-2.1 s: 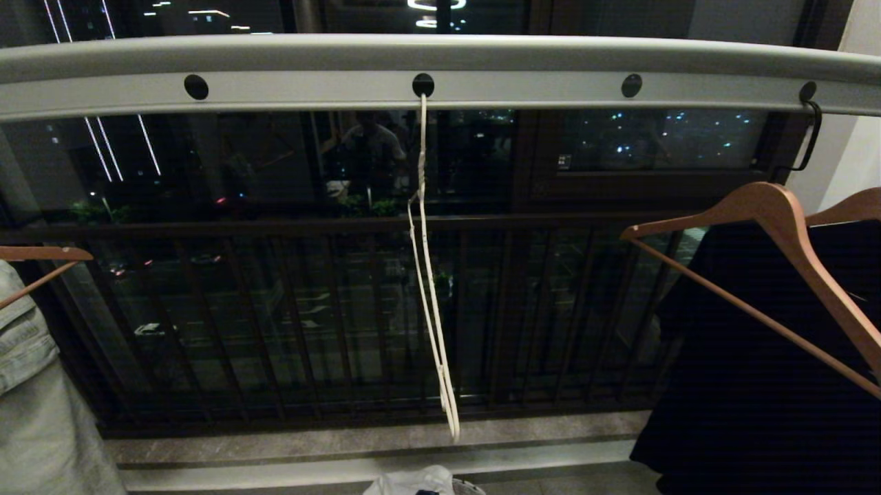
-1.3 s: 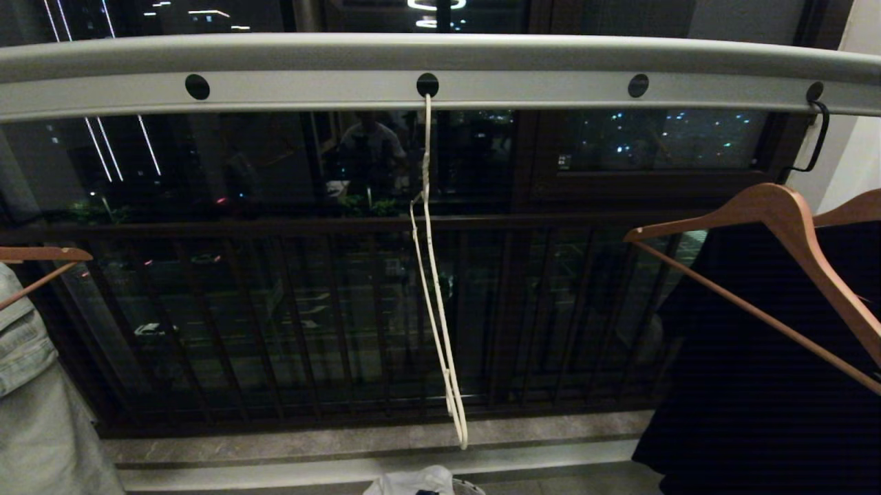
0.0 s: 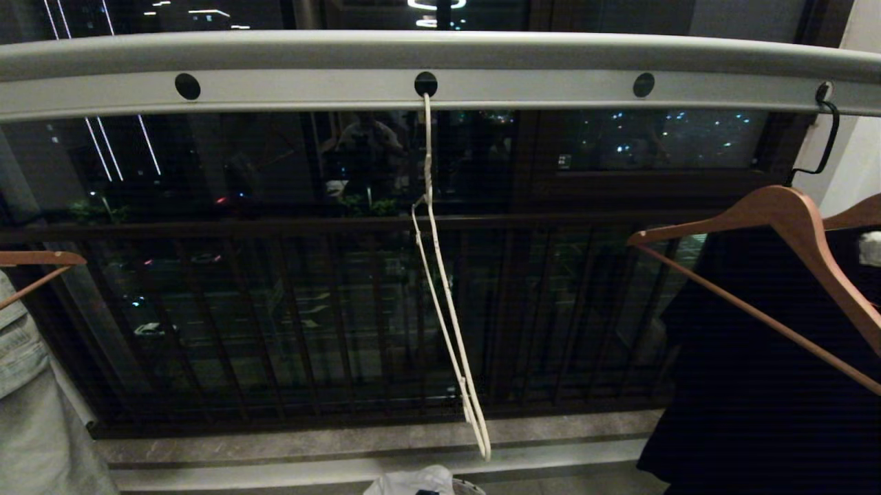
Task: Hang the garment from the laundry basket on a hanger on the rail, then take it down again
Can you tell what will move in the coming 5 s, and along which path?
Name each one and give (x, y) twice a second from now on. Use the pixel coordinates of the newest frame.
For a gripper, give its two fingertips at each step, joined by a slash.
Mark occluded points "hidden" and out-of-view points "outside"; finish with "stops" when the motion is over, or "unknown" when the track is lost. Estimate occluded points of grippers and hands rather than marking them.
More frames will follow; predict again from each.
white wire hanger: (446, 276) (438, 273) (443, 267) (445, 271) (448, 274) (450, 279) (445, 273) (441, 267) (444, 265) (452, 265) (472, 252)
robot's right gripper: (870, 239)/(870, 239) (703, 194)/(704, 194) (568, 218)/(575, 219) (453, 243)/(521, 246) (412, 271)/(501, 261) (406, 299)/(498, 276) (413, 310)/(504, 280) (417, 310)/(504, 277) (417, 299)/(505, 265) (427, 294)/(495, 268) (459, 283)/(467, 279)

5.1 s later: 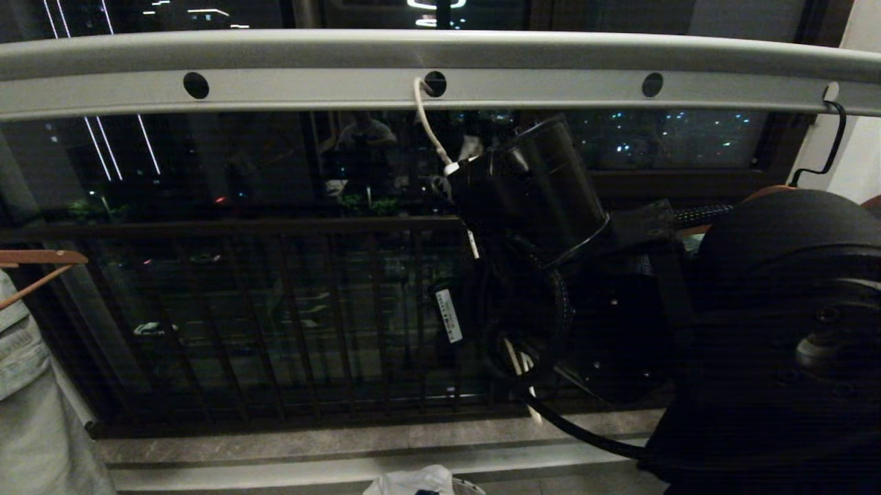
white wire hanger: (475, 250) (469, 250) (463, 249) (466, 246) (511, 254) (577, 271) (620, 308) (599, 326) (582, 332) (579, 334) (590, 325)
robot's right gripper: (461, 281)/(466, 280) (463, 282)/(467, 281) (466, 278)/(469, 277) (465, 276)/(469, 274) (498, 279)/(502, 277) (588, 314)/(592, 311) (654, 367)/(657, 364) (641, 382)/(643, 378) (621, 396)/(622, 392) (624, 393)/(625, 389) (631, 385)/(632, 381)

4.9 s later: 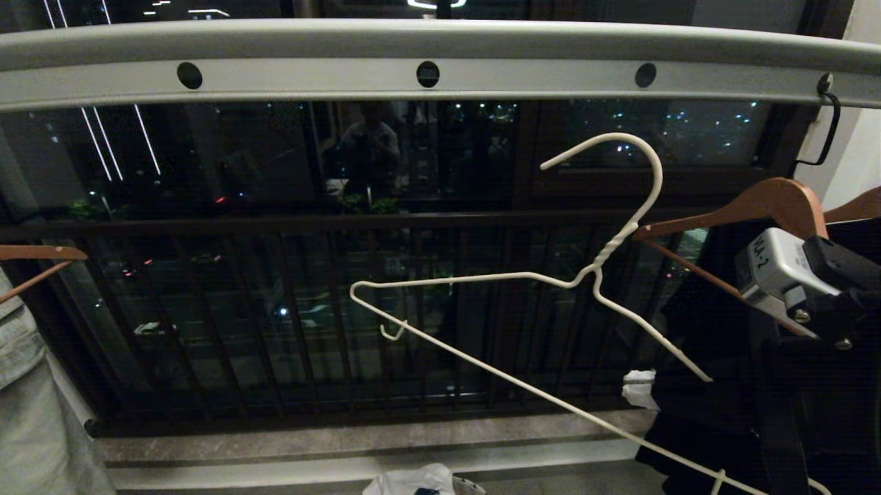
white wire hanger: (589, 326) (593, 321) (593, 318) (595, 316) (597, 313) stops
white T-shirt with blue print: (416, 487) (413, 484) (412, 481) (412, 479) (413, 474) (413, 467) (412, 457) (411, 442) (410, 431) stops
robot's right gripper: (631, 387)/(631, 383) (633, 383)/(634, 379) (633, 379)/(634, 375) (629, 381)/(630, 377) (640, 377)/(641, 373) (639, 370)/(640, 366) (637, 370)/(638, 365) (636, 371)/(637, 366) (632, 370)/(633, 365) (633, 370)/(634, 366) (636, 363)/(637, 360)

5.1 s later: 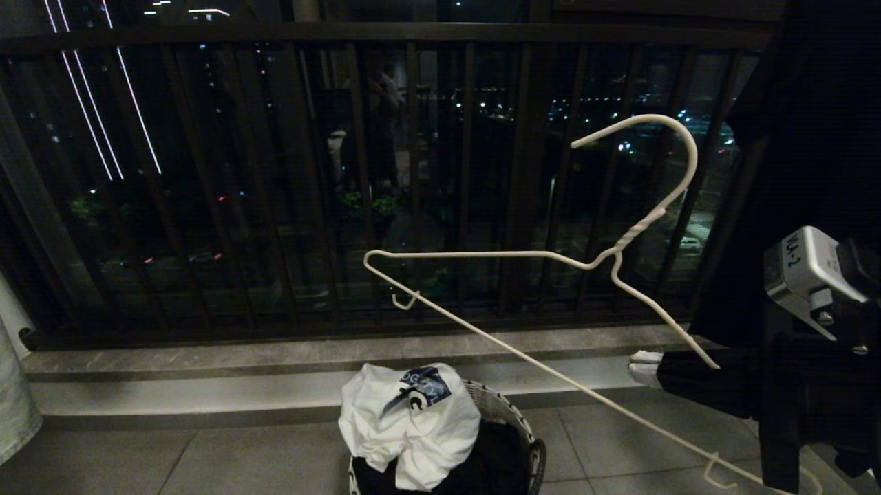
white wire hanger: (600, 308) (607, 309) (611, 289) (611, 274) (610, 275) (611, 276) (613, 266) (618, 251) (629, 243) (634, 238) (629, 235)
robot's left gripper: outside outside outside outside outside outside (60, 389)/(64, 390) (271, 296)/(273, 297) (374, 314)/(376, 315) (399, 345)/(401, 346) (404, 350)/(406, 350)
robot's right gripper: (637, 366)/(638, 362) (642, 372)/(643, 368) (649, 338)/(651, 334) (647, 335)/(649, 331) (645, 333)/(646, 330) (648, 331)/(650, 327) (649, 321)/(651, 318) (645, 288)/(647, 285) (654, 278)/(656, 276) (659, 272)/(662, 270) (653, 268)/(656, 266)

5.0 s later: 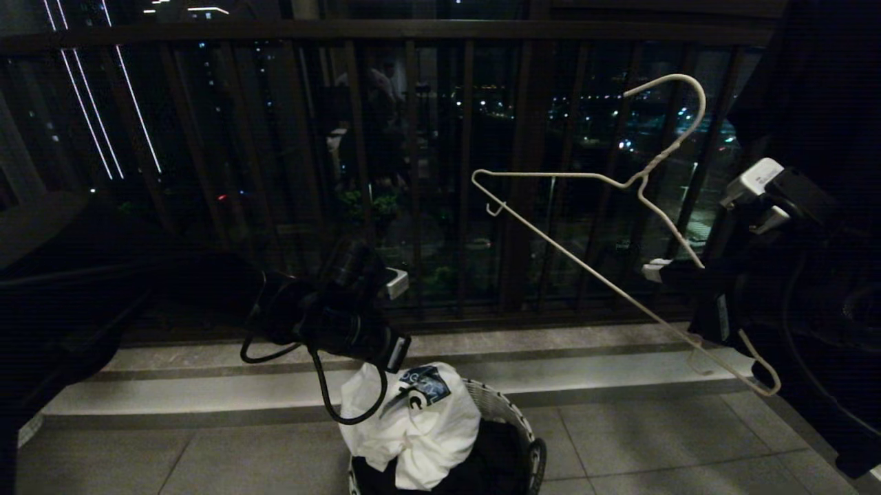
white T-shirt with blue print: (409, 424) (409, 411) (409, 399) (406, 387) (403, 375) stops
robot's left gripper: (404, 350)/(406, 350) (404, 345)/(406, 346) (399, 336)/(401, 337) (399, 333)/(401, 334) (399, 333)/(401, 333) (398, 329)/(399, 330) (400, 316)/(402, 317) (405, 320)/(433, 337) (414, 307)/(456, 331) (423, 321)/(443, 333) (428, 324)/(430, 325)
robot's right gripper: (653, 268)/(656, 266) (645, 269)/(647, 267) (641, 271)/(643, 269) (637, 274)/(639, 272) (641, 267)/(643, 265) stops

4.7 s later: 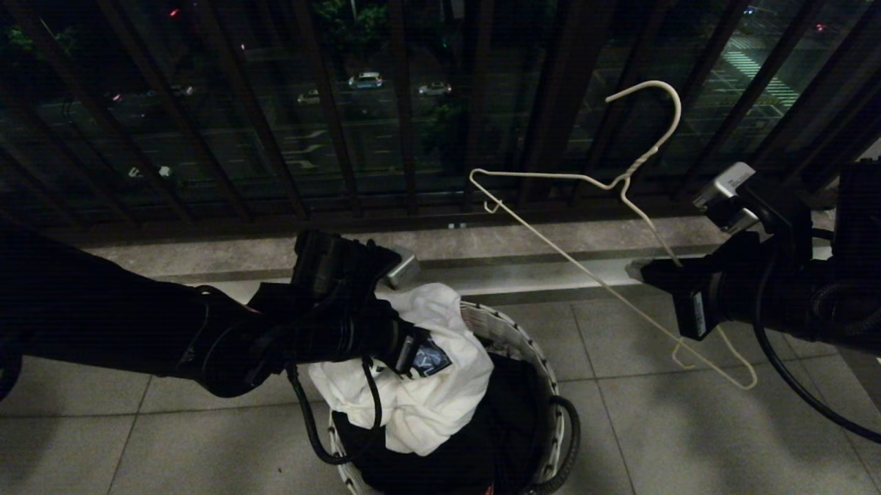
white T-shirt with blue print: (402, 367) (401, 374) (390, 389) (391, 393) stops
robot's left gripper: (431, 330)/(433, 331) (397, 350)/(399, 352) (348, 423)/(349, 425) (352, 457)/(354, 459) (347, 442)/(367, 469) (339, 403)/(378, 447) (354, 400)/(364, 411) (389, 392)/(406, 413) (374, 385)/(412, 433) (372, 374)/(418, 426) (385, 385)/(406, 407)

